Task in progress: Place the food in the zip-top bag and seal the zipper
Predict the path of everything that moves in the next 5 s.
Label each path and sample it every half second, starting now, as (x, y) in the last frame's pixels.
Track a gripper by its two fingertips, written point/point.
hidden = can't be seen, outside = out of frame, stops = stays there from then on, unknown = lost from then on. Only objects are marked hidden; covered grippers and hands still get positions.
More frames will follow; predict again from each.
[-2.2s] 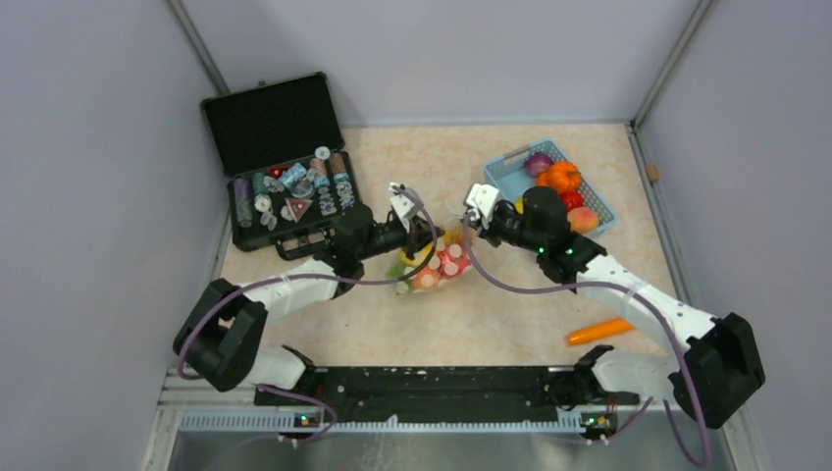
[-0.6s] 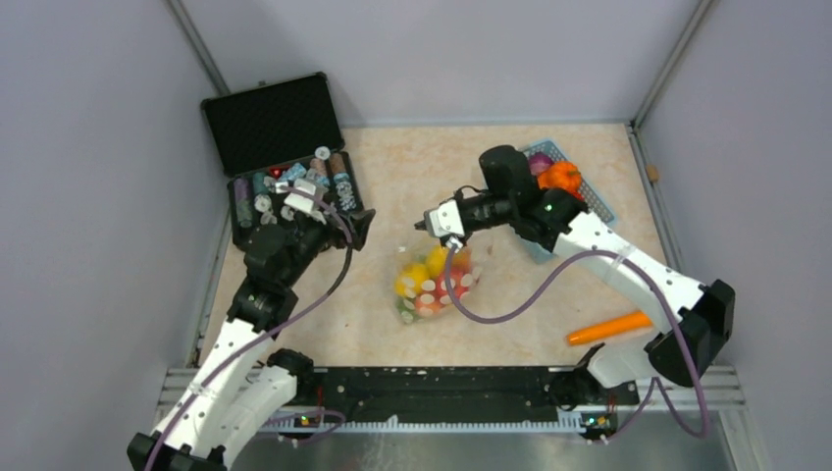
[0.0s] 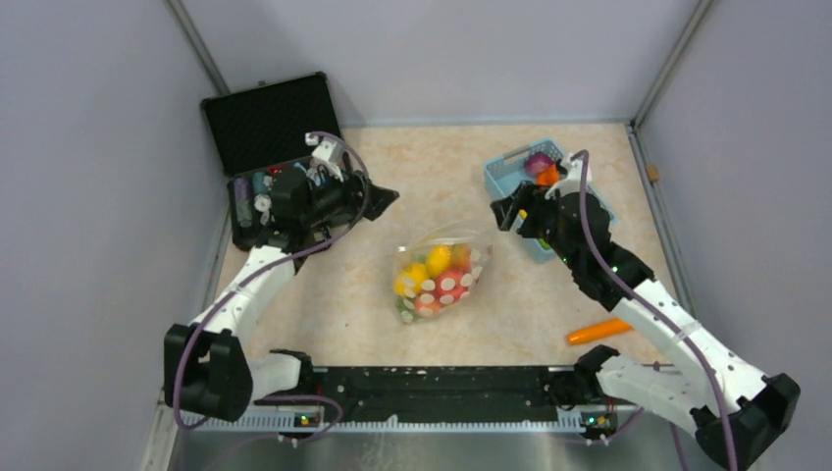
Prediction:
polka-dot zip-top bag with toy food: (441, 275) (441, 275) (441, 275) (439, 273) (435, 237) (434, 198) (424, 194) (418, 213) (414, 230) (414, 222) (411, 221)
robot's left gripper: (374, 181)/(398, 192) (452, 178)/(457, 209) (461, 221)/(467, 251) (462, 244)/(462, 244) (431, 190)/(431, 190) (419, 184)/(419, 184) (404, 178)/(404, 178) (406, 183)/(406, 183) (412, 200)/(412, 200) (403, 193)/(403, 193) (401, 191)/(401, 191)
robot's right gripper: (492, 203)/(522, 204) (516, 218)/(543, 237) (528, 213)/(555, 233) (529, 211)/(556, 230) (505, 218)/(530, 218) (444, 281)/(459, 253) (436, 270)/(458, 247) (427, 273)/(448, 244) (414, 259)/(437, 232) (421, 267)/(441, 239) (419, 274)/(438, 245)

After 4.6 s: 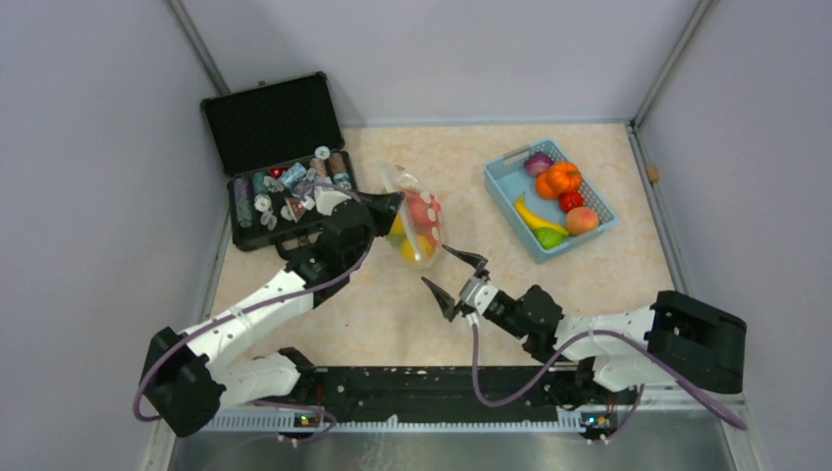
polka-dot zip-top bag with toy food: (413, 220) (411, 222) (411, 228) (411, 234) (425, 251) (442, 270) (448, 275) stops
robot's left gripper: (401, 193)/(401, 193) (402, 192)/(402, 192) (400, 191)/(400, 191) (395, 194)/(395, 194) (393, 201)/(396, 190) (392, 186)/(424, 195) (426, 225)/(438, 264) (449, 234)/(452, 251) (451, 244)/(451, 244) stops
robot's right gripper: (422, 274)/(442, 244) (411, 264)/(431, 237) (408, 250)/(423, 233) (417, 237)/(426, 227) (423, 231)/(423, 230) (427, 238)/(428, 237) (438, 251)/(439, 250) (438, 251)/(438, 249) (440, 248)/(440, 247) (448, 249)/(448, 248) (448, 252)/(449, 246)

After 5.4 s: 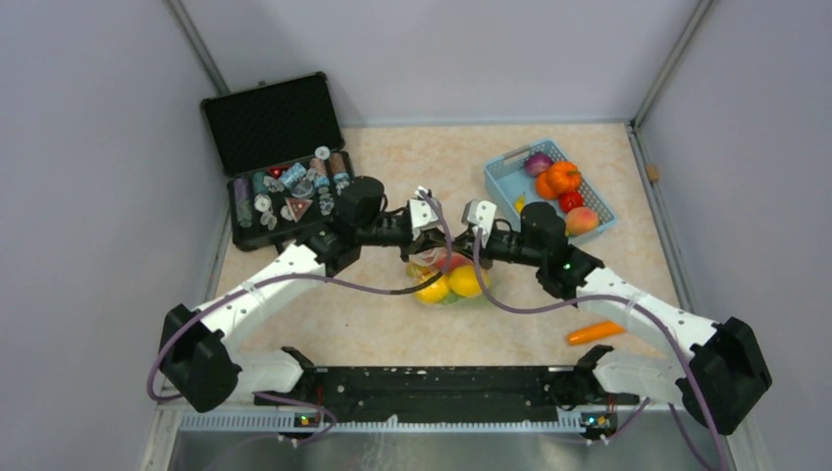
robot's right gripper: (445, 245)/(446, 243) (447, 244)/(448, 243) (458, 232)/(459, 231) (466, 228)/(467, 227) (465, 213)/(487, 202) (463, 238)/(473, 228) (451, 243)/(453, 238) (451, 240)/(451, 238) (446, 244)/(446, 243) (451, 233)/(452, 232) (466, 216)/(467, 216)

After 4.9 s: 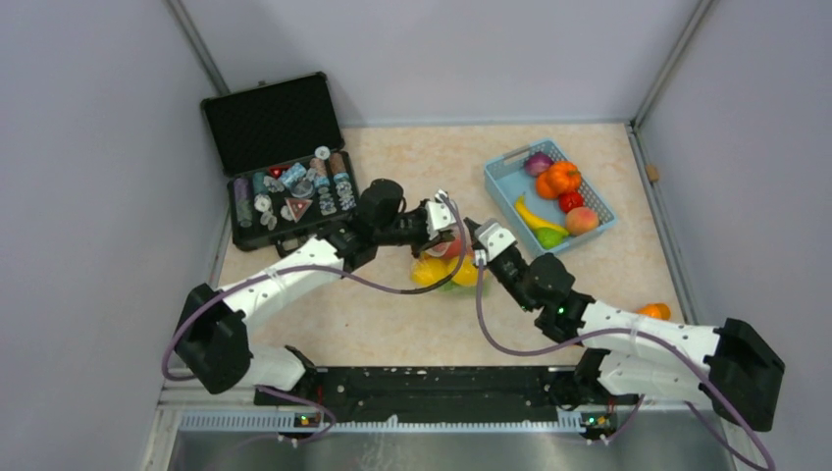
robot's right gripper: (464, 218)/(465, 217) (471, 213)/(493, 201) (451, 258)/(466, 229) (443, 241)/(444, 238) (450, 236)/(451, 235) (459, 225)/(460, 225) (469, 226)/(472, 223) (456, 240)/(478, 214) (443, 237)/(443, 236) (448, 238)/(448, 237) (452, 235)/(452, 234)

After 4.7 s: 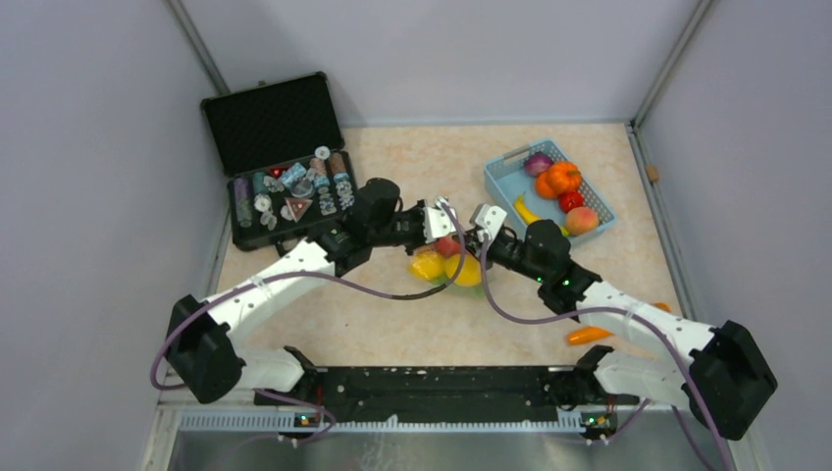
robot's left gripper: (446, 230)/(446, 230) (446, 218)/(450, 238) (456, 218)/(458, 232) (460, 239)/(460, 241) (458, 232)/(458, 232) (458, 231)/(458, 231) (457, 230)/(457, 230) (457, 231)/(457, 231) (461, 228)/(461, 228) (458, 229)/(458, 229) (449, 241)/(449, 241)
robot's right gripper: (452, 235)/(453, 234) (452, 235)/(452, 234) (451, 235)/(452, 234) (452, 235)/(453, 235) (455, 236)/(458, 232) (464, 232)/(474, 216) (460, 228)/(461, 224) (458, 226)/(459, 225) (464, 221)/(465, 220) (464, 220)/(465, 220) (468, 211)/(472, 208)

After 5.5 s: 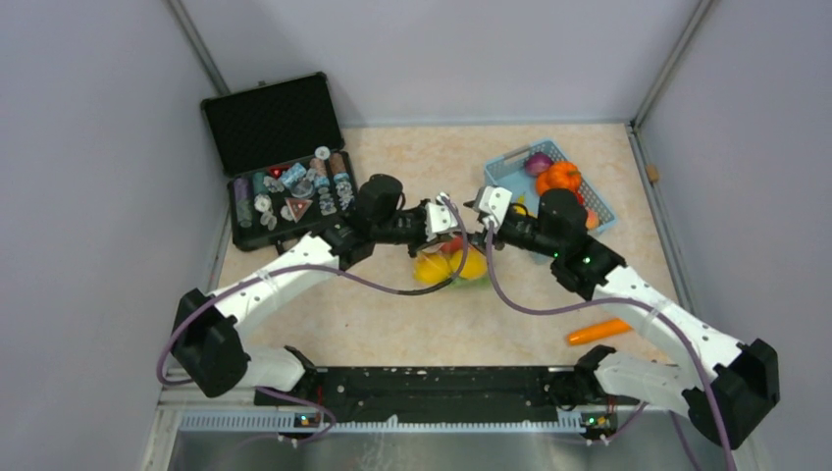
polka-dot zip-top bag with toy food: (451, 259) (451, 259) (451, 259) (451, 259) (451, 259) (451, 259) (451, 259) (451, 257) (451, 254) (446, 249) (435, 250)
robot's left gripper: (452, 237)/(452, 237) (449, 244)/(449, 244) (449, 245)/(449, 245) (449, 244)/(449, 244) (450, 244)/(450, 244) (449, 245)/(449, 245) (449, 237)/(449, 237) (447, 235)/(447, 235) (434, 235)/(434, 235) (393, 237)/(393, 237) (401, 226)/(401, 226)
robot's right gripper: (454, 230)/(463, 204) (456, 245)/(458, 234) (452, 243)/(452, 240) (452, 242)/(453, 237) (450, 241)/(450, 237) (452, 240)/(452, 239) (452, 231)/(452, 229) (457, 224)/(457, 223) (463, 218)/(464, 217) (488, 197)/(489, 197) (441, 230)/(465, 190)

